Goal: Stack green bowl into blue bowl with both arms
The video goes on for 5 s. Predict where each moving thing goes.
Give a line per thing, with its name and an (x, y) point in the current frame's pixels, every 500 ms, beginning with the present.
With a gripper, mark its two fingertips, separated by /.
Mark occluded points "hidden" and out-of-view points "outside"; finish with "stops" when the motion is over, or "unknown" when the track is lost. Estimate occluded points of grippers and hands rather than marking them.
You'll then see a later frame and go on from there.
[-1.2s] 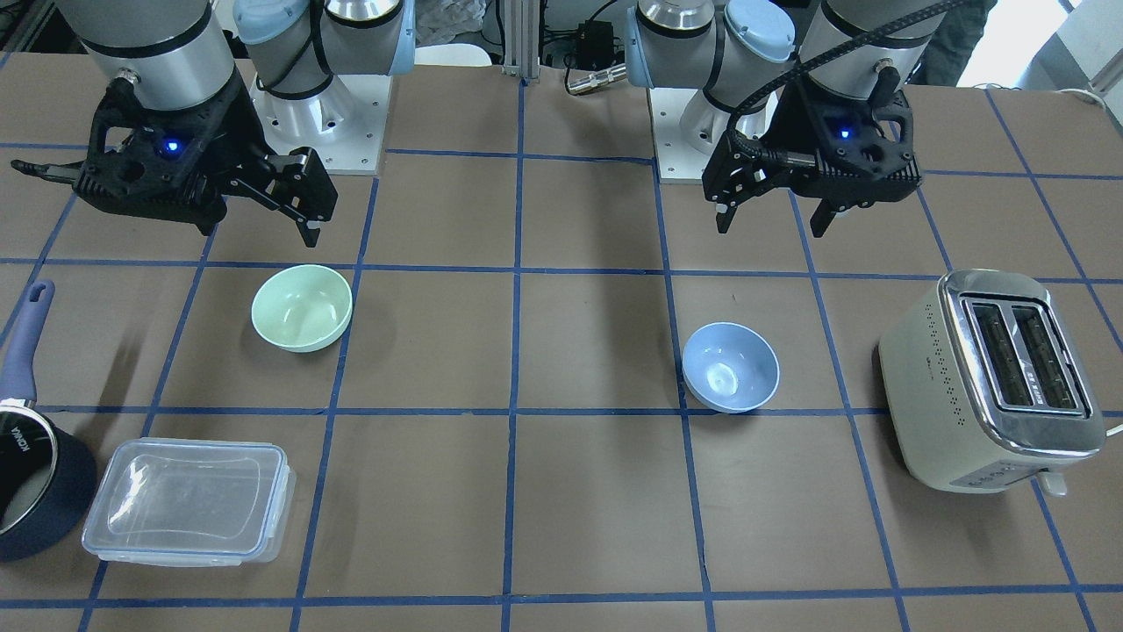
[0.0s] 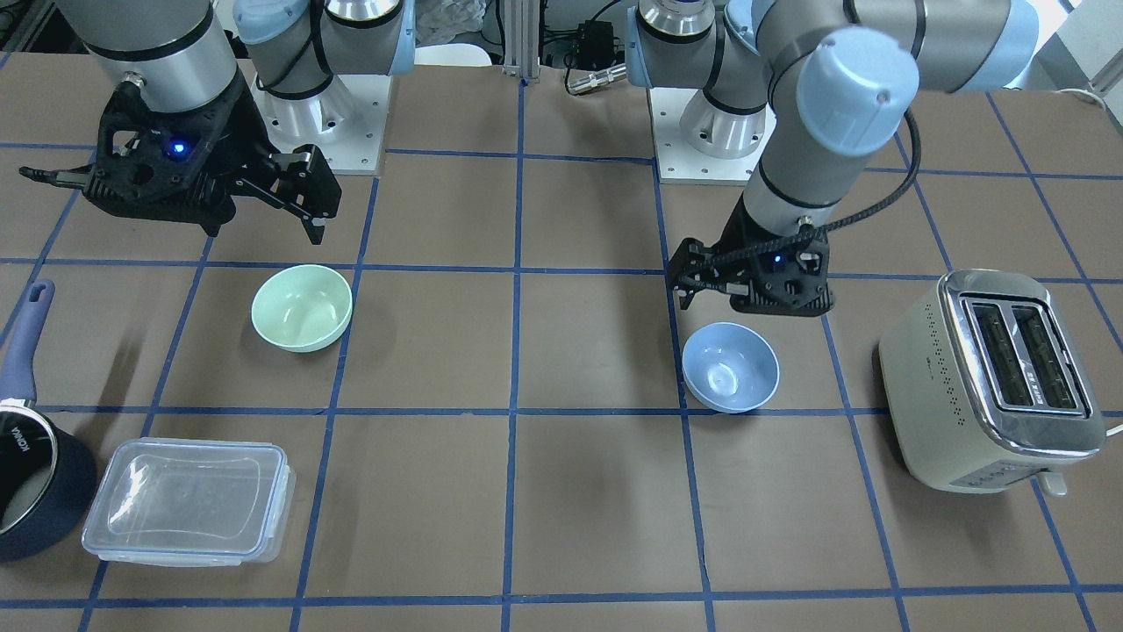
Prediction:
green bowl: (302, 307) (302, 307) (302, 307) (302, 307) (302, 307) (302, 307) (302, 307) (302, 307) (301, 315) (299, 326) (310, 336)
blue bowl: (730, 367) (730, 367) (730, 367) (678, 359) (602, 347) (562, 344) (541, 347) (519, 350) stops
robot's left gripper: (758, 303)/(686, 300) (716, 346)/(656, 343) (696, 357)/(660, 356) (681, 368)/(677, 368) (569, 358)/(566, 358) (493, 349)/(489, 350) (477, 356)/(460, 358) (608, 371)/(536, 368) (782, 273)/(701, 265) (814, 233)/(729, 228) (831, 222)/(744, 219)
robot's right gripper: (316, 237)/(222, 230) (316, 235)/(222, 231) (317, 235)/(221, 234) (318, 236)/(223, 234) (320, 244)/(226, 243) (287, 244)/(198, 240) (229, 286)/(156, 273) (276, 316)/(213, 304) (293, 319)/(241, 313) (262, 323)/(256, 322) (263, 337)/(259, 336)

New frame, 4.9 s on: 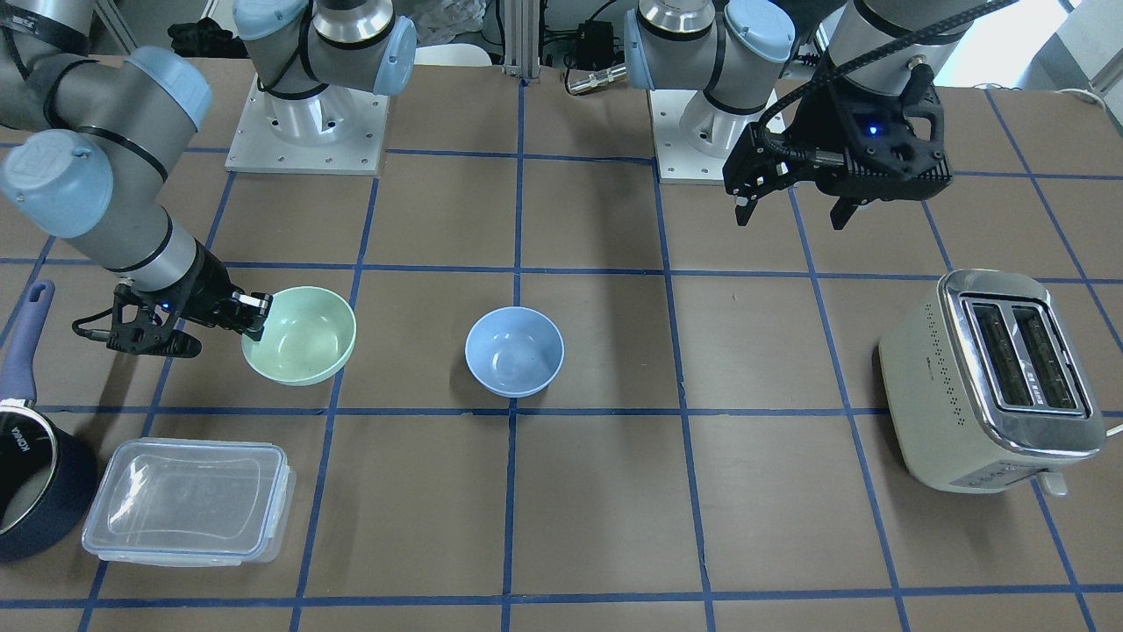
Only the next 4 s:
green bowl: (298, 335) (381, 339) (464, 342) (514, 344) stops
robot's right gripper: (260, 335)/(256, 335) (354, 332)/(351, 332) (452, 334)/(448, 333) (472, 334)/(469, 334) (469, 335)/(460, 334) (461, 324)/(399, 313) (429, 225)/(342, 214) (375, 221)/(280, 218) (326, 214)/(231, 212)

